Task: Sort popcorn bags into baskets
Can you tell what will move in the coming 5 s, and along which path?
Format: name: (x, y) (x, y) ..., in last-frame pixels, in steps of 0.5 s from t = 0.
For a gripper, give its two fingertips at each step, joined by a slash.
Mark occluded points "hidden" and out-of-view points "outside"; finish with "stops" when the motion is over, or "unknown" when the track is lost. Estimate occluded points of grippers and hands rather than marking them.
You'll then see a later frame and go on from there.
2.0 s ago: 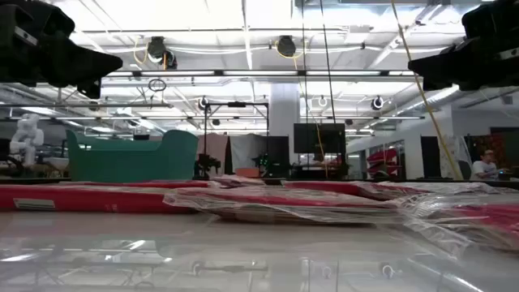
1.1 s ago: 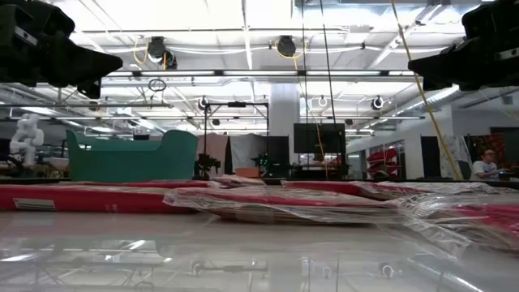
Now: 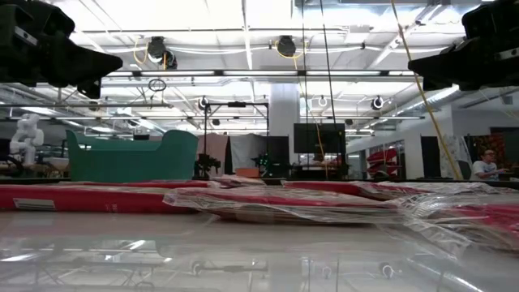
robot's left gripper: (121, 63)/(119, 61) (121, 63)/(119, 61) (121, 63)/(119, 61) (121, 63)/(119, 61) (122, 39)/(120, 37) outside outside outside outside (185, 17)/(186, 16) (152, 59)/(152, 58)
robot's right gripper: (412, 80)/(412, 80) (412, 80)/(412, 80) (412, 80)/(412, 80) (412, 80)/(412, 80) (412, 80)/(412, 80) (412, 80)/(412, 80) (412, 73)/(412, 73) (411, 51)/(411, 51) (412, 37)/(412, 37) outside outside

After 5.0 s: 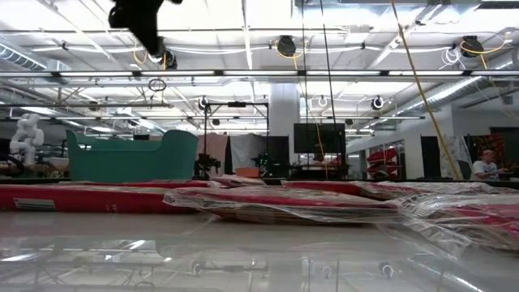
red popcorn bag: (134, 186) (134, 186) (134, 186) (134, 186) (143, 179) (178, 146) (214, 114) (257, 41) (269, 20) (262, 28) (264, 22)
red popcorn bag with barcode: (93, 199) (93, 199) (93, 199) (92, 198) (87, 197) (85, 197) stops
robot's left gripper: (152, 59)/(152, 58) (92, 122)/(93, 115) (51, 159)/(75, 147) (47, 199)/(75, 193) (82, 203)/(88, 202) (118, 169)/(118, 169) (164, 91)/(164, 91) (203, 16)/(203, 16) (216, 1)/(216, 1) (208, 11)/(208, 11) outside
robot's right gripper: outside outside outside outside outside (320, 3)/(320, 3) outside outside/(268, 1) outside/(268, 28) outside/(284, 22) outside

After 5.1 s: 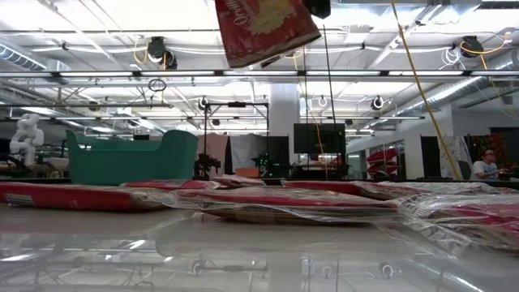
red popcorn bag: (264, 20) (259, 34) (271, 40) (289, 33) (307, 29) (340, 27) (350, 4) (336, 4) (324, 14) (312, 18) (285, 0)
robot's left gripper: outside outside (225, 1)/outside (224, 6)/outside (228, 13)/outside (227, 7)/outside outside (256, 6)/outside (285, 32)/outside (288, 14)/(289, 9) outside
robot's right gripper: outside/(270, 5) (264, 8)/(268, 23) (276, 17)/(277, 21) (294, 19)/(294, 22) (311, 6)/(311, 8) (336, 12)/(336, 15) outside outside outside (308, 3)/(308, 7) outside

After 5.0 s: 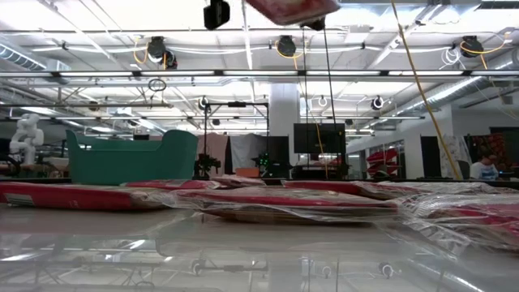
red popcorn bag: (290, 0) (213, 5) (172, 30) (179, 38) (209, 41) (239, 44) (241, 36) (234, 24) (227, 11) (199, 22) (159, 66)
robot's left gripper: outside outside (166, 21)/(166, 17) (173, 28)/(173, 24) (207, 34)/(210, 24) (206, 37)/(221, 19) (226, 14)/outside (239, 7)/outside (227, 6)/(228, 4) (186, 14)/(187, 13) (148, 61)/(148, 60)
robot's right gripper: outside outside outside outside/(196, 11) (213, 19)/(213, 20) (252, 25)/(252, 25) outside outside outside (270, 30)/(272, 40) (286, 23)/(291, 32)

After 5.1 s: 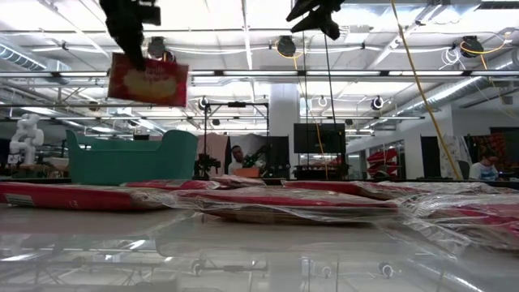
red popcorn bag: (148, 80) (143, 108) (133, 134) hidden hidden hidden hidden hidden hidden hidden hidden
robot's left gripper: (144, 71)/(144, 71) (142, 100)/(142, 100) (140, 127)/(140, 127) (142, 141)/(139, 139) (149, 127)/(152, 125) (190, 87)/(191, 85) (219, 73)/(222, 65) (209, 81)/(217, 72) stops
robot's right gripper: (289, 19)/(293, 29) (290, 19)/(293, 29) (290, 22)/(294, 31) (291, 27)/(295, 36) (287, 37)/(293, 47) (292, 57)/(299, 67) (310, 78)/(316, 88) (336, 123)/(339, 134) (368, 164)/(373, 172) (359, 170)/(369, 178) (361, 189)/(368, 194)

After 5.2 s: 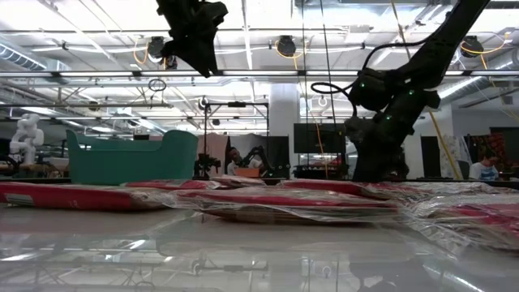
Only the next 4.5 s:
red popcorn bag: hidden hidden hidden (308, 183) (307, 183) (305, 183) (299, 170) (263, 101) (250, 61) (231, 41)
robot's left gripper: (210, 77)/(216, 74) (240, 68)/(246, 63) (272, 130)/(278, 127) (294, 178)/(301, 178) (294, 190)/(301, 190) (293, 188)/(300, 188) (262, 110)/(265, 107) (230, 71)/(223, 68) (240, 33)/(227, 39) (233, 30)/(232, 30)
robot's right gripper: (354, 187)/(355, 188) (322, 153)/(322, 153) (341, 156)/(341, 156) (346, 172)/(361, 184) (326, 177)/(342, 193) (324, 178)/(330, 185) (320, 158)/(320, 158) (286, 81)/(286, 81) (274, 28)/(274, 28) (265, 15)/(265, 20)

